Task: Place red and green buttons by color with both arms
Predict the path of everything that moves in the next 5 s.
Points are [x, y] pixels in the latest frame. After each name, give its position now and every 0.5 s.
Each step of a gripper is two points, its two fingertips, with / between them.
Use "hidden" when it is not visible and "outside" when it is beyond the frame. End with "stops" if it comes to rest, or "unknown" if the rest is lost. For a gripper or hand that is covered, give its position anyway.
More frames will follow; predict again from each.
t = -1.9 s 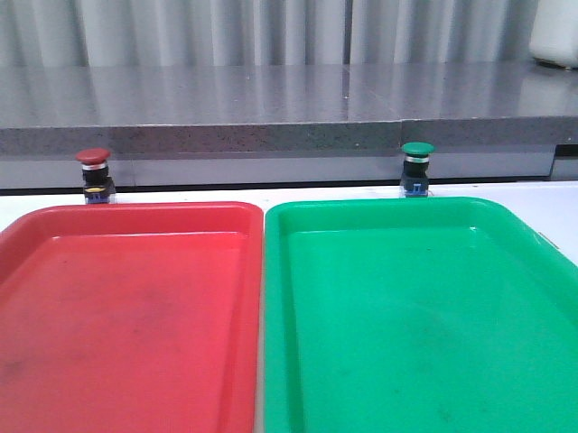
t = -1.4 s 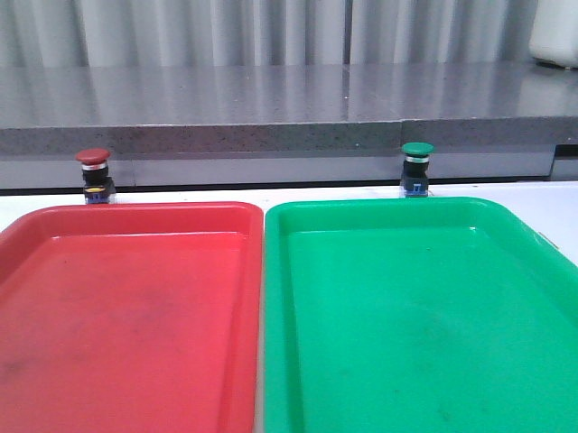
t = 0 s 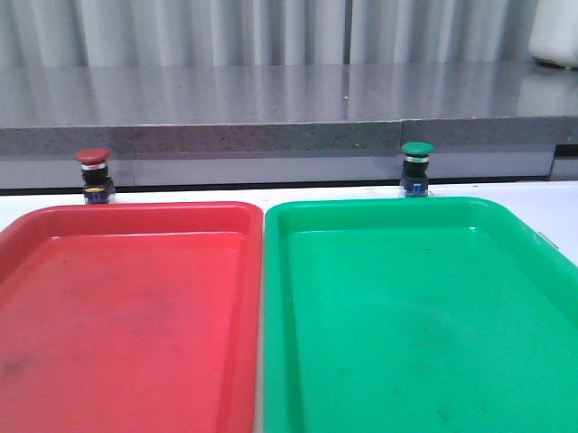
red push button: [96, 177] [96, 177] [96, 177] [96, 177] [96, 177] [96, 177] [91, 159] [79, 136] [74, 187] [82, 281] [82, 280]
left gripper: outside outside outside outside [14, 111]/[87, 115] [52, 150]/[104, 151] [71, 155]/[109, 153] [54, 128]/[97, 124] [41, 181]/[92, 175] [45, 279]/[98, 274] outside

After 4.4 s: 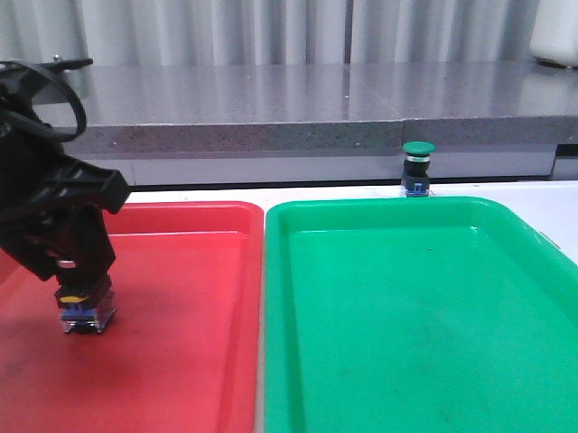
green push button: [416, 170] [416, 170] [416, 170] [416, 170] [416, 170] [416, 170] [416, 170] [416, 170] [416, 170] [416, 170] [420, 140]
right gripper: outside outside outside outside outside outside outside [498, 82]/[574, 66] [415, 147]/[477, 134] [388, 171]/[442, 161] [394, 141]/[439, 133]

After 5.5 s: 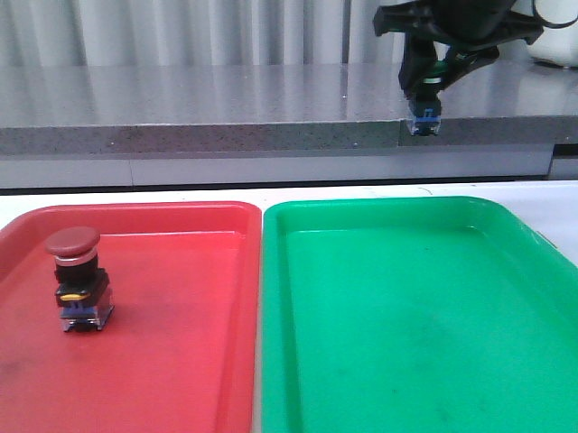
green push button: [425, 98] [441, 195] [441, 273] stops
right gripper: [406, 97]/[440, 88] [419, 185]/[469, 175] [416, 269]/[464, 259] [412, 236]/[493, 219] [455, 79]/[564, 41] outside outside outside outside outside outside

